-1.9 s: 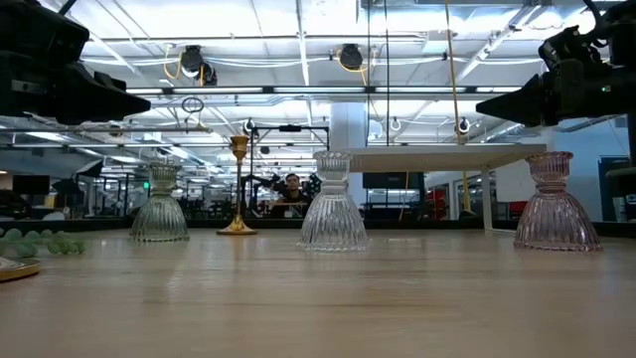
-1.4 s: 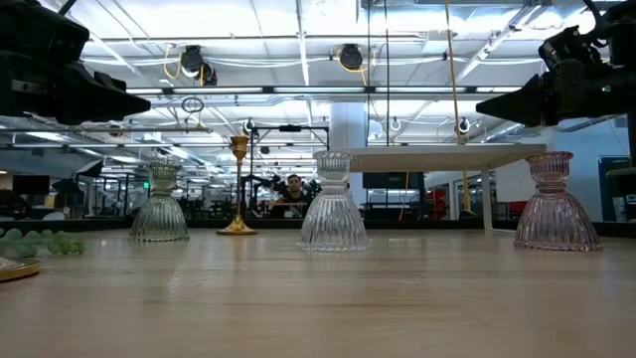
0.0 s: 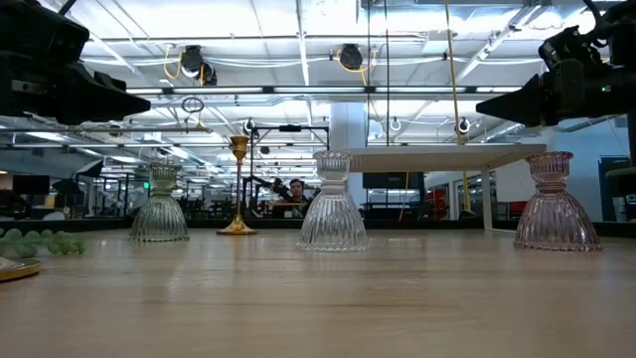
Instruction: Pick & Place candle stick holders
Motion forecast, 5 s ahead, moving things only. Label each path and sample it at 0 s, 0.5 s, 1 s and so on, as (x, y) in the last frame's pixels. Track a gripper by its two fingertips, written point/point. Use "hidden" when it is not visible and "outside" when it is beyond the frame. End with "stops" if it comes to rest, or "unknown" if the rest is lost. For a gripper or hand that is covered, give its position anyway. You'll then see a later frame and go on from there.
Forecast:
robot's left gripper: (149, 107)/(148, 107) (149, 107)/(148, 106) (149, 107)/(148, 107) (149, 107)/(148, 107) (149, 107)/(148, 107) (149, 107)/(148, 107) (149, 107)/(148, 107) (149, 107)/(148, 107) (152, 89)/(151, 89) (154, 51)/(153, 50) (180, 68)/(180, 60)
robot's right gripper: (479, 128)/(479, 128) (479, 128)/(479, 128) (479, 128)/(479, 128) (479, 128)/(479, 128) (479, 128)/(479, 128) (479, 128)/(479, 128) (479, 128)/(479, 128) (479, 128)/(479, 128) (479, 124)/(479, 124) (478, 115)/(478, 115) (475, 81)/(474, 83)

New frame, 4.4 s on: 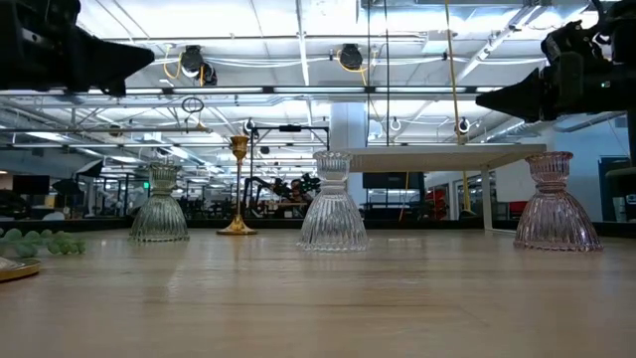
short gold candlestick: (237, 187) (237, 187) (237, 187) (237, 187) (237, 187) (237, 187) (249, 171) (272, 118) (294, 65) (293, 55) (292, 55)
robot's left gripper: (154, 55)/(153, 54) (174, 60)/(173, 55) (213, 99)/(219, 91) (234, 143)/(243, 138) (242, 158)/(253, 153) (260, 160)/(269, 157) (273, 143)/(276, 141) (309, 71)/(312, 67) (320, 33)/(323, 28) (321, 22)/(324, 18) (321, 23)/(324, 19)
robot's right gripper: (478, 120)/(478, 120) (476, 83)/(476, 85) (465, 72)/(466, 77) (458, 88)/(458, 91) (458, 83)/(459, 87) (458, 86)/(459, 89) (458, 85)/(458, 90) (440, 63)/(438, 72) (360, 57)/(363, 65) (310, 55)/(315, 64) (286, 62)/(290, 70)

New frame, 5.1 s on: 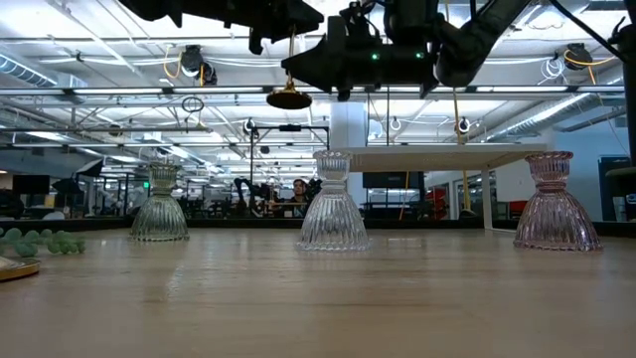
short gold candlestick: (291, 55) (307, 59) (349, 59) (439, 74) (458, 116) stops
robot's left gripper: (321, 24)/(324, 20) (319, 36)/(325, 29) (318, 45)/(324, 39) (318, 48)/(323, 42) (318, 47)/(324, 41) (317, 53)/(322, 47) (315, 58)/(321, 53) (313, 66)/(319, 61) (314, 65)/(319, 60) (315, 64)/(320, 58) (316, 60)/(321, 54)
robot's right gripper: (286, 64)/(289, 70) (292, 71)/(293, 72) (350, 59)/(350, 59) (436, 78)/(436, 78) (456, 122)/(456, 122) (456, 129)/(458, 129) (463, 122)/(473, 122) (464, 104)/(468, 110) (610, 2)/(570, 30) outside outside

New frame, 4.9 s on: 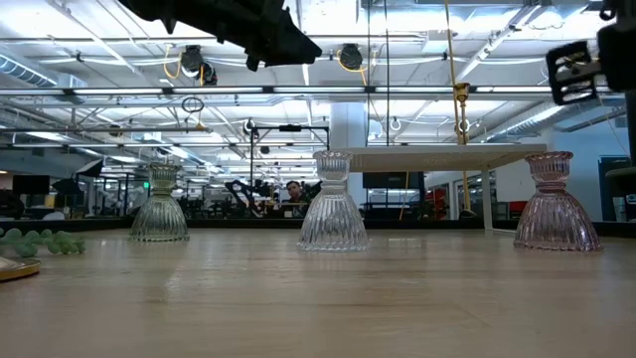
tall gold candlestick: hidden hidden hidden hidden (517, 45) (444, 50) (404, 68) (410, 95) (413, 97) stops
robot's left gripper: (316, 60)/(321, 54) (316, 60)/(321, 54) (316, 61)/(321, 55) (316, 61)/(321, 55) (318, 56)/(323, 51) (321, 50)/(325, 44) (321, 49)/(326, 43) (321, 49)/(326, 43) (319, 52)/(323, 46) (253, 31)/(253, 25) (169, 76)/(159, 67)
robot's right gripper: outside outside outside outside outside outside (405, 58)/(405, 58) (409, 87)/(409, 87) (409, 89)/(414, 90) (409, 101)/(419, 100) (410, 85)/(420, 84)

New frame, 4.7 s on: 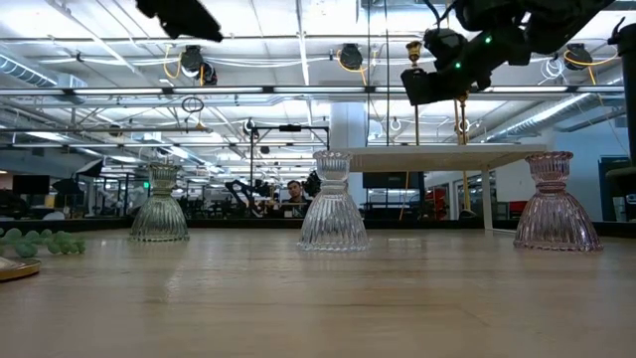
tall gold candlestick: (14, 268) (14, 268) (16, 267) (14, 269) (135, 177) (341, 22) (362, 35) (361, 72) (363, 97) stops
robot's left gripper: (221, 41)/(218, 34) (112, 85)/(87, 70) (37, 75)/outside outside outside outside outside (367, 68)/(367, 68) (359, 93)/(360, 93) (357, 97)/(360, 95) (356, 98)/(361, 95)
robot's right gripper: (413, 100)/(424, 98) (407, 73)/(417, 73) (403, 63)/(412, 64) (401, 55)/(411, 57) (401, 56)/(410, 58) (401, 55)/(410, 57) (406, 73)/(414, 75) (423, 121)/(431, 122) (424, 123)/(432, 124) (424, 123)/(432, 124) (414, 117)/(418, 121)

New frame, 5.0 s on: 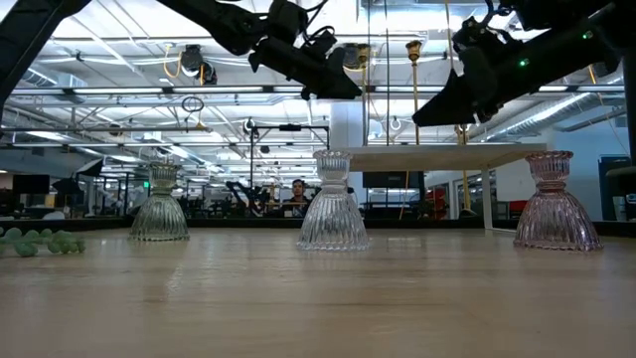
pink ribbed glass candle holder: (555, 203) (555, 203) (555, 203) (555, 203) (555, 203) (555, 203) (555, 203) (556, 203) (556, 203) (550, 196) (519, 163)
robot's left gripper: (356, 98)/(361, 95) (363, 126)/(368, 124) (364, 150)/(369, 148) (357, 142)/(362, 140) (318, 74)/(320, 70) (291, 48)/(290, 42) (281, 78)/(279, 72) (285, 71)/(283, 63) stops
robot's right gripper: (414, 117)/(418, 121) (413, 112)/(414, 118) (413, 112)/(414, 118) (413, 113)/(415, 119) (419, 111)/(416, 120) (510, 118)/(485, 129) (543, 147)/(509, 151) (538, 116)/(504, 122) (543, 171)/(505, 174) (550, 194)/(515, 195) (554, 211)/(533, 212)

